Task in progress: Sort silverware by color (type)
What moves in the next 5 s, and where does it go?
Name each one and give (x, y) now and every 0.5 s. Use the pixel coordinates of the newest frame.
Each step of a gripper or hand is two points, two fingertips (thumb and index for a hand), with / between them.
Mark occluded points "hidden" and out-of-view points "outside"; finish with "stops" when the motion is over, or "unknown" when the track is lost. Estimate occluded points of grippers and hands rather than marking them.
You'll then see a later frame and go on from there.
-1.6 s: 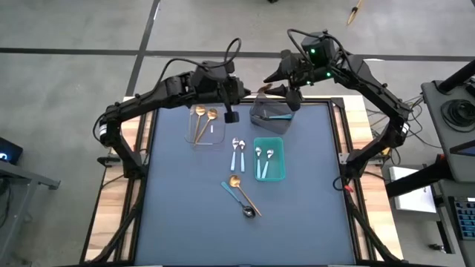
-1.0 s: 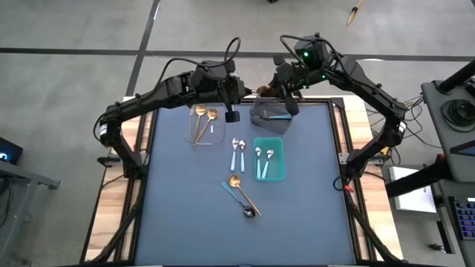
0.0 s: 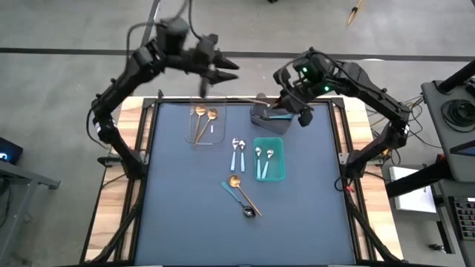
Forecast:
gold spoon: (262, 102) (258, 111) (256, 116) (257, 117) (257, 116) (257, 116) (254, 113) (251, 110) (247, 104) (241, 100) (231, 105)
robot's left gripper: (239, 70)/(238, 77) (249, 97)/(244, 102) (251, 108)/(248, 118) (255, 109)/(253, 119) (256, 113)/(255, 121) (257, 114)/(257, 115) (258, 114)/(258, 114) (259, 112)/(259, 112) (255, 109)/(255, 109) (234, 102)/(234, 102) (217, 108)/(217, 108)
robot's right gripper: (272, 107)/(272, 107) (268, 122)/(268, 121) (271, 119)/(270, 119) (272, 121)/(272, 121) (271, 119)/(270, 119) (271, 120)/(270, 119) (271, 119)/(270, 119) (271, 120)/(267, 118) (271, 119)/(266, 115) (272, 108)/(268, 103) (273, 99)/(273, 92)

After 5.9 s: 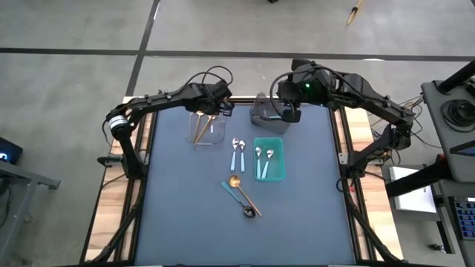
gold spoon: (214, 116) (213, 119) (212, 121) (213, 123) (214, 124) (215, 125) stops
robot's left gripper: (214, 109)/(214, 109) (209, 113)/(210, 113) (213, 114)/(213, 114) (215, 118)/(215, 118) (215, 121)/(216, 121) (215, 121)/(216, 121) (213, 120)/(217, 120) (221, 112)/(224, 114) (205, 132)/(207, 135) (198, 142)/(199, 144) (199, 141)/(200, 143)
robot's right gripper: (276, 93)/(278, 86) (275, 91)/(276, 84) (273, 90)/(274, 82) (273, 90)/(274, 82) (272, 90)/(274, 82) (272, 90)/(274, 82) (272, 90)/(274, 82) (260, 101)/(262, 96) (243, 142)/(247, 138) (233, 180)/(237, 177) (238, 198)/(241, 194)

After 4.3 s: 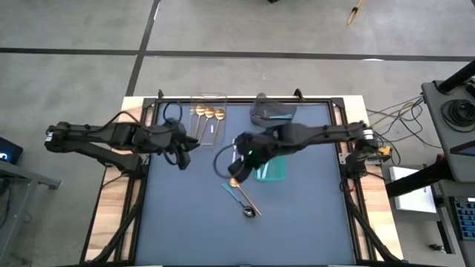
black spoon with teal handle: (239, 200) (239, 200) (239, 200) (239, 200) (239, 200) (240, 199) (236, 177) (239, 137) (242, 108) (254, 77) (260, 57)
robot's left gripper: (199, 141)/(200, 143) (198, 141)/(200, 143) (199, 140)/(200, 142) (199, 137)/(200, 139) (199, 137)/(200, 139) (199, 137)/(200, 139) (198, 133)/(199, 135) (202, 127)/(203, 129) (213, 121)/(214, 124) (226, 102)/(231, 109) (251, 81)/(258, 88)
robot's right gripper: (236, 169)/(240, 165) (236, 190)/(239, 187) (240, 203)/(242, 200) (235, 202)/(238, 198) (236, 201)/(239, 197) (236, 199)/(237, 199) (232, 183)/(232, 183) (240, 134)/(240, 134) (242, 108)/(242, 108) (253, 79)/(253, 79) (259, 56)/(259, 56)

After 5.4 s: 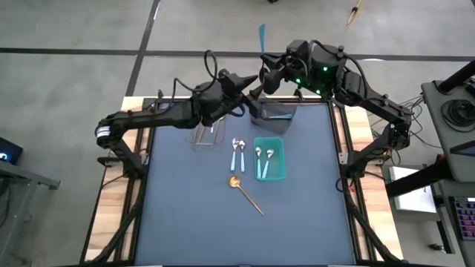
black spoon with teal handle: (263, 55) (261, 55) (260, 59) (257, 60) (252, 59) (237, 79) (238, 106) (240, 124) (240, 127) (240, 128) (244, 119)
robot's left gripper: (258, 75)/(265, 82) (259, 74)/(265, 79) (259, 74)/(259, 74) (251, 76)/(251, 76) (239, 74)/(239, 74) (222, 91)/(222, 91) (228, 124)/(228, 124) (226, 132)/(226, 132) (226, 133)/(226, 133) (226, 132)/(226, 132) (222, 109)/(227, 114)
robot's right gripper: (262, 55)/(262, 55) (261, 55)/(261, 55) (257, 60)/(257, 60) (256, 65)/(259, 63) (257, 69)/(263, 64) (262, 98)/(264, 89) (249, 122)/(246, 114) (244, 124)/(242, 118) (242, 126)/(241, 124) (241, 126)/(241, 126) (244, 119)/(244, 119)

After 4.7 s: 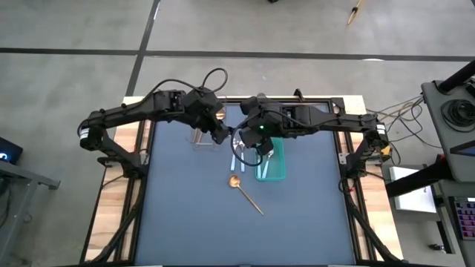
black spoon with teal handle: (240, 128) (246, 112) (252, 93) (270, 97) (278, 100) (278, 103) (277, 108) (275, 111) (275, 113) (274, 115) (272, 116)
robot's left gripper: (226, 129)/(227, 130) (214, 90)/(220, 96) (199, 65)/(207, 71) (196, 65)/(204, 71) stops
robot's right gripper: (241, 126)/(241, 126) (247, 112)/(247, 112) (248, 94)/(248, 94) (269, 102)/(269, 102) (272, 106)/(272, 106) (268, 103)/(268, 103) (271, 111)/(271, 111) (270, 111)/(270, 111) (270, 112)/(270, 111) (272, 115)/(272, 115) (270, 117)/(270, 117)

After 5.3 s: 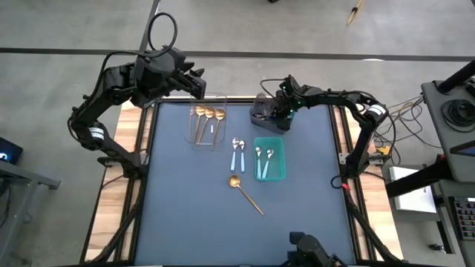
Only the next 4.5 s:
hand on the right: outside (312, 258)/(327, 251) (311, 257)/(326, 249) (308, 251)/(322, 242) (305, 245)/(318, 234) (306, 244)/(320, 233) (308, 243)/(323, 232) (311, 245)/(327, 236) outside outside
robot's left gripper: (195, 65)/(203, 69) (195, 65)/(203, 69) (195, 65)/(203, 69) (195, 65)/(203, 69) (195, 65)/(203, 69) (195, 65)/(203, 69) (195, 65)/(203, 69) (195, 68)/(203, 73) (194, 86)/(201, 93) (203, 121)/(207, 130)
robot's right gripper: (269, 117)/(269, 116) (268, 115)/(268, 115) (267, 112)/(267, 112) (265, 107)/(265, 107) (263, 112)/(263, 112) (265, 111)/(265, 111) (265, 111)/(265, 109) (266, 105)/(266, 102) (271, 114)/(272, 112) (262, 141)/(264, 140)

